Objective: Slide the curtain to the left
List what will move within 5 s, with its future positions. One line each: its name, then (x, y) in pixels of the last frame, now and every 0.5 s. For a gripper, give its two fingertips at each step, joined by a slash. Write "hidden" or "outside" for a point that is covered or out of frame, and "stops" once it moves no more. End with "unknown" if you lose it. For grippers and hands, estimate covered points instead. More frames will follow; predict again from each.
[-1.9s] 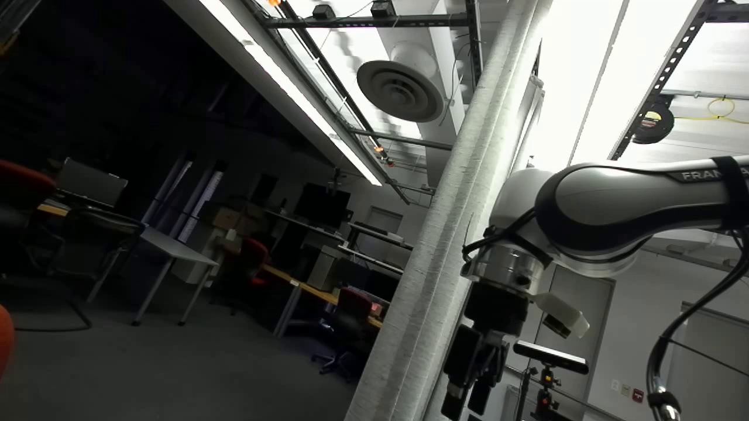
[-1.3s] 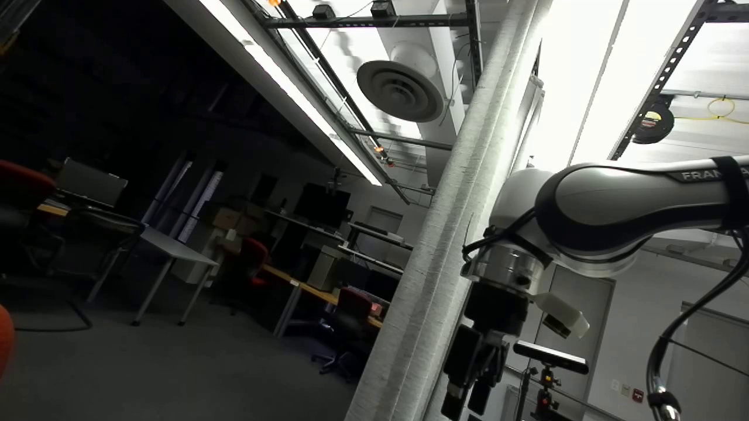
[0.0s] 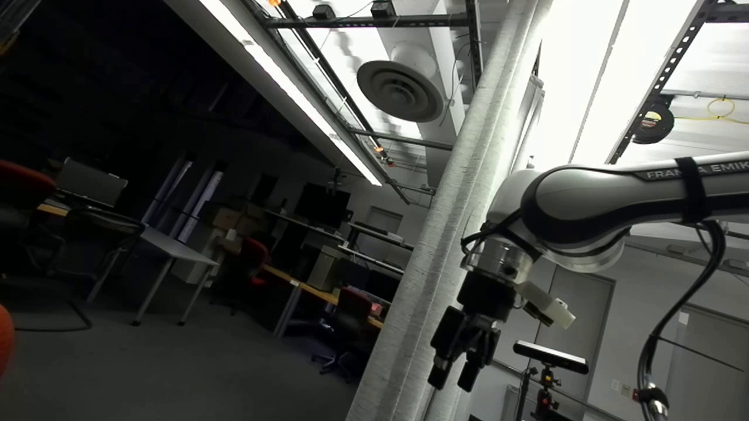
gripper: (463, 389)/(436, 388) (466, 361)/(438, 350) (466, 344)/(437, 331) (472, 344)/(444, 335) (469, 321)/(441, 312) (475, 286)/(449, 275) (475, 278)/(451, 265) (467, 281)/(443, 268) (457, 260)/(435, 247) (452, 229)/(432, 212) (440, 212)/(422, 192)

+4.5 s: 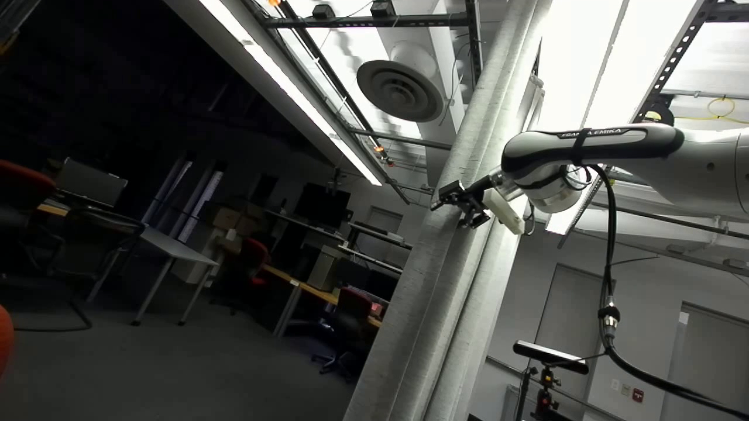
light gray curtain: (458, 222) (453, 223) (448, 224) (433, 227) (416, 229) (387, 226) (355, 223) (312, 214) (264, 204) (250, 201) (249, 201)
gripper: (452, 227)/(432, 210) (438, 211)/(420, 191) (420, 203)/(411, 193) (397, 188)/(397, 187) (382, 142)/(381, 141) (354, 81)/(353, 80) (324, 3)/(323, 2) outside outside outside outside

